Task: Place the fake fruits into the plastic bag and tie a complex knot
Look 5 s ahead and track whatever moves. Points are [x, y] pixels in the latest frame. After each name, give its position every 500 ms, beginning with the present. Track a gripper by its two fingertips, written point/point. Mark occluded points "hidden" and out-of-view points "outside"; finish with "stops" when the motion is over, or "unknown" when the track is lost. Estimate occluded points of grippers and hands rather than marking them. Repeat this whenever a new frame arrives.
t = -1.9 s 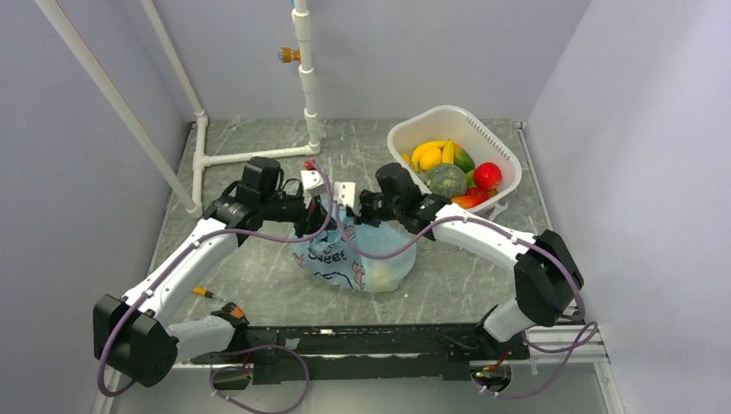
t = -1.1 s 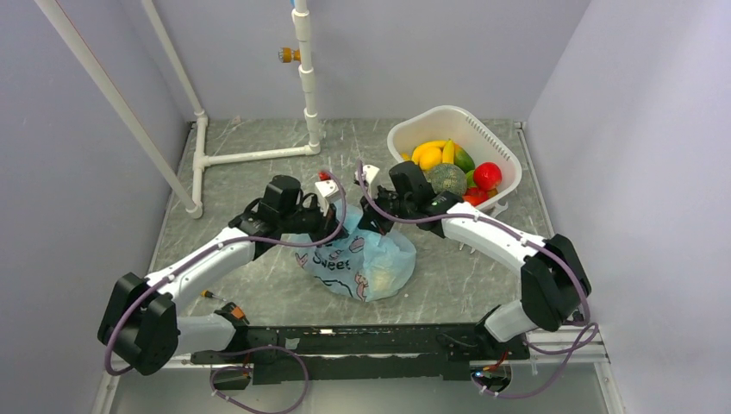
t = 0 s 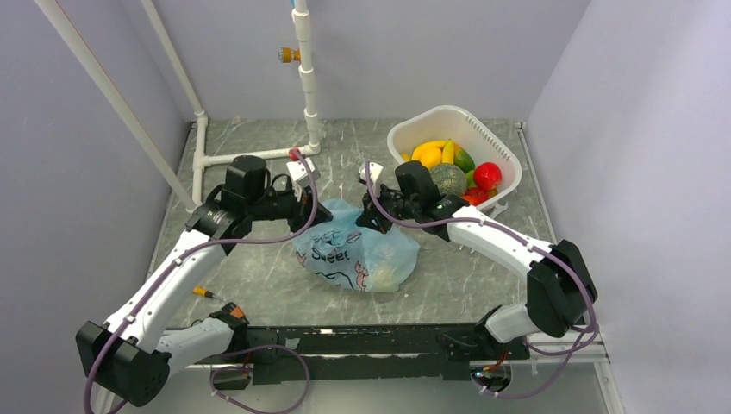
robot's left gripper: [333, 217]/[333, 217] [343, 241]/[343, 241] [356, 239]/[356, 239] [350, 243]/[350, 243] [357, 239]/[357, 239] [355, 231]/[355, 231] [356, 242]/[356, 242] [367, 226]/[367, 226] [363, 230]/[363, 230] stops
robot's right gripper: [357, 222]/[357, 222] [357, 228]/[358, 228] [356, 237]/[364, 227] [374, 191]/[375, 190] [356, 251]/[361, 245] [345, 240]/[351, 230] [366, 235]/[372, 226] [338, 244]/[344, 233] [368, 227]/[375, 215] [366, 233]/[370, 229] [349, 233]/[354, 225]

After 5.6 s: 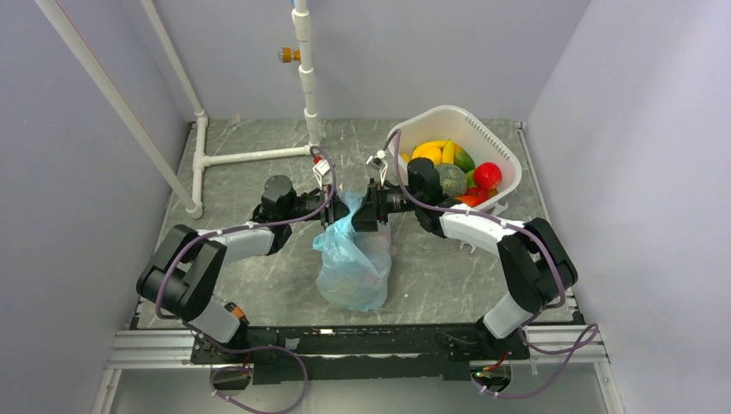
robot's left gripper: [368, 225]/[368, 225] [370, 235]/[370, 235] [370, 234]/[370, 234] [368, 230]/[368, 230] [367, 231]/[367, 231] [374, 239]/[374, 239] [370, 233]/[370, 233] [376, 237]/[376, 237] stops
robot's right gripper: [342, 229]/[345, 221] [344, 237]/[346, 225] [373, 227]/[378, 221] [366, 227]/[369, 225] [365, 228]/[365, 227] [360, 234]/[363, 231] [373, 235]/[379, 227] [351, 236]/[355, 229] [362, 237]/[369, 226] [383, 237]/[387, 231] [376, 231]/[378, 227]

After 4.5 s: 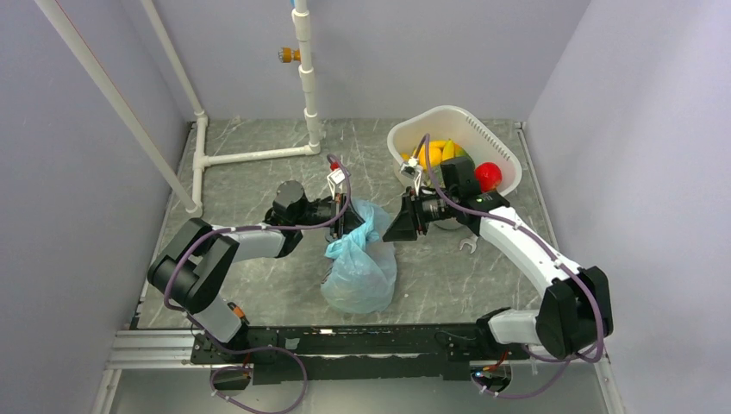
robot's left gripper: [377, 237]/[377, 237] [379, 235]/[379, 235] [376, 239]/[376, 239] [382, 238]/[382, 238] [373, 234]/[373, 235] [331, 214]/[334, 234] [346, 244]/[345, 261] [337, 243]/[337, 254] [345, 247]/[343, 261] [342, 245]/[341, 259] [348, 243]/[347, 257]

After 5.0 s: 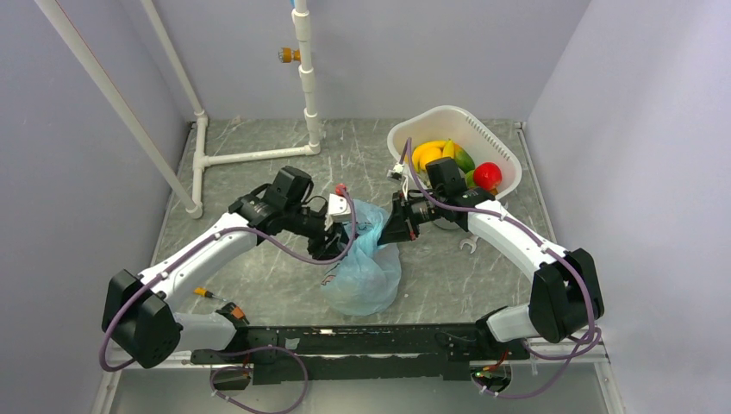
light blue plastic bag: [361, 260] [359, 260] [354, 259] [350, 259] [346, 259] [343, 260] [342, 260] [344, 251] [345, 259] [346, 262] [345, 249]
robot's left gripper: [349, 242]/[349, 258] [332, 245]/[332, 245] [307, 237]/[307, 237] [282, 235]/[282, 235] [284, 225]/[292, 242] [283, 227]/[291, 245] [290, 234]/[296, 251] [292, 234]/[292, 234] [293, 253]/[293, 253] [295, 245]/[295, 245] [288, 234]/[288, 234]
robot's right gripper: [377, 241]/[377, 241] [387, 244]/[387, 244] [416, 234]/[416, 234] [439, 232]/[439, 232] [403, 249]/[406, 224] [387, 264]/[388, 248] [386, 256]/[386, 250] [395, 228]/[395, 228] [409, 250]/[409, 250] [396, 264]/[399, 240] [402, 225]/[402, 225]

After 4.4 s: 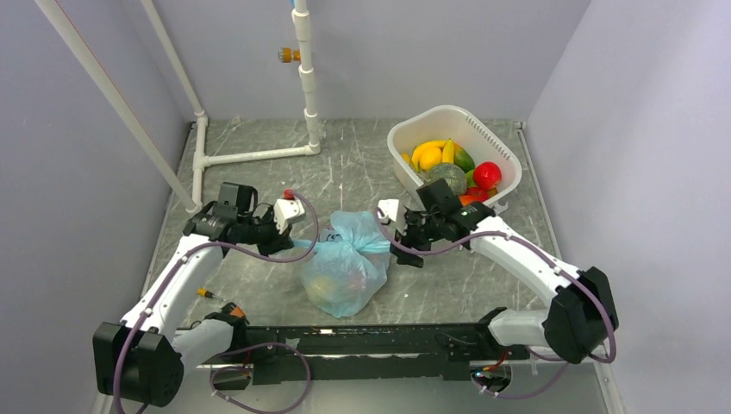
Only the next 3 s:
light blue plastic bag: [346, 263] [345, 250] [344, 238] [345, 237] [346, 247] stops
robot's left gripper: [293, 245]/[293, 245] [290, 240]/[290, 240] [290, 255]/[290, 255] [284, 233]/[284, 233] [278, 226]/[289, 244] [255, 160]/[279, 180] [212, 200]/[243, 205]
robot's right gripper: [398, 261]/[402, 236] [401, 234]/[401, 234] [406, 248]/[406, 248] [405, 220]/[405, 220] [416, 237]/[424, 216] [418, 185]/[436, 160] [476, 179]/[502, 178]

